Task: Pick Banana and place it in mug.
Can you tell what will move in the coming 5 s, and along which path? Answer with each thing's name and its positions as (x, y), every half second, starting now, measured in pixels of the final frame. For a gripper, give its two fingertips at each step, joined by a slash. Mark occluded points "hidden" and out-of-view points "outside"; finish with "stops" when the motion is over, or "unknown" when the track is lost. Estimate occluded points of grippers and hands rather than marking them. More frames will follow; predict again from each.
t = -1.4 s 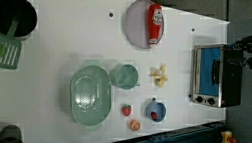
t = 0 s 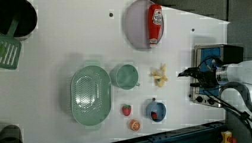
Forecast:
yellow peeled toy banana: (160, 76) (160, 75) (161, 73) (165, 72) (192, 70) (198, 70) (172, 76) (137, 85) (127, 79) (124, 78) (124, 78)
black robot gripper: (178, 76)/(190, 85) (170, 75)/(179, 81) (162, 74)/(169, 78) (158, 73)/(162, 75) (185, 72)/(189, 73) (189, 73)/(194, 74) (162, 79)/(167, 81) (130, 86)/(136, 89) (130, 77)/(141, 87) (149, 78)/(163, 91) (206, 68)/(216, 87)

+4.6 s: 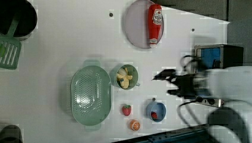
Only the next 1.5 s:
black robot gripper: (152, 79)/(167, 92) (210, 68)/(221, 87) (239, 69)/(250, 90) (233, 71)/(244, 90)

